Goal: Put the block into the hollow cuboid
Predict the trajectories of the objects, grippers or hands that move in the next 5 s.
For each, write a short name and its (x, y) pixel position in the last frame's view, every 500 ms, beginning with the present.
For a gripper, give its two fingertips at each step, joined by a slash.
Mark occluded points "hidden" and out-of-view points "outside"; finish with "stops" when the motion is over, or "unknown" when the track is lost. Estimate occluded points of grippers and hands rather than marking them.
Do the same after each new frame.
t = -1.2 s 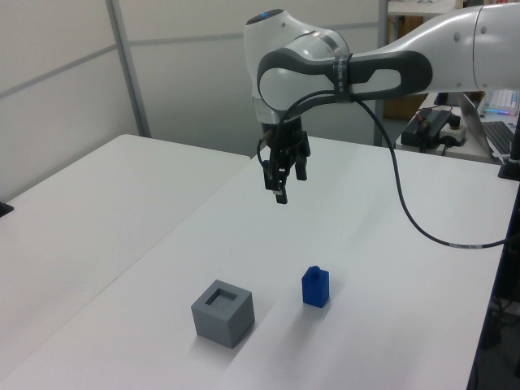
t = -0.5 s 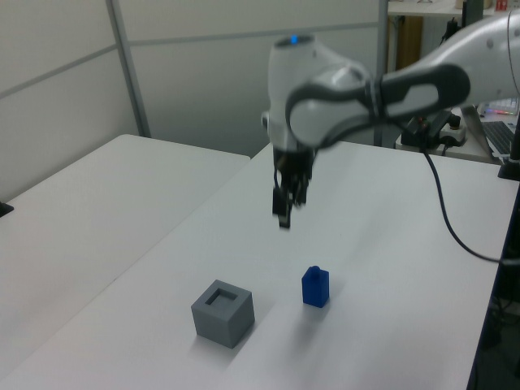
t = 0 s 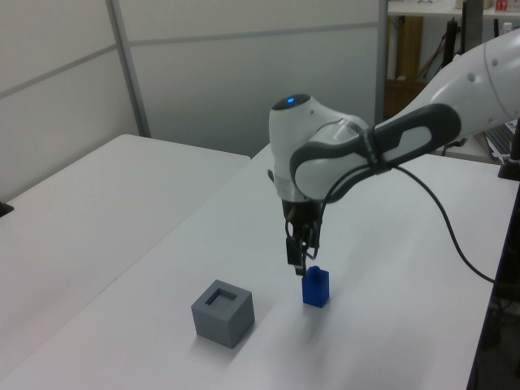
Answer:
blue block: (315, 287) (315, 287) (310, 279) (285, 260) (234, 253) (210, 274) (222, 286) stops
gripper: (314, 248)/(301, 274) (324, 265)/(314, 292) (324, 274)/(319, 290) (298, 242)/(290, 256) (240, 240)/(230, 253) (222, 261)/(210, 274) (237, 275)/(226, 288) (239, 276)/(228, 290) (242, 275)/(226, 292) (259, 214)/(236, 237) (291, 184)/(271, 209)

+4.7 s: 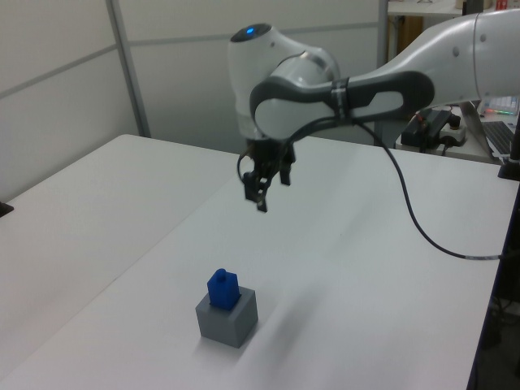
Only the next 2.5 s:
gripper: (286, 186)/(264, 210) (288, 195)/(268, 219) (286, 204)/(265, 226) stops

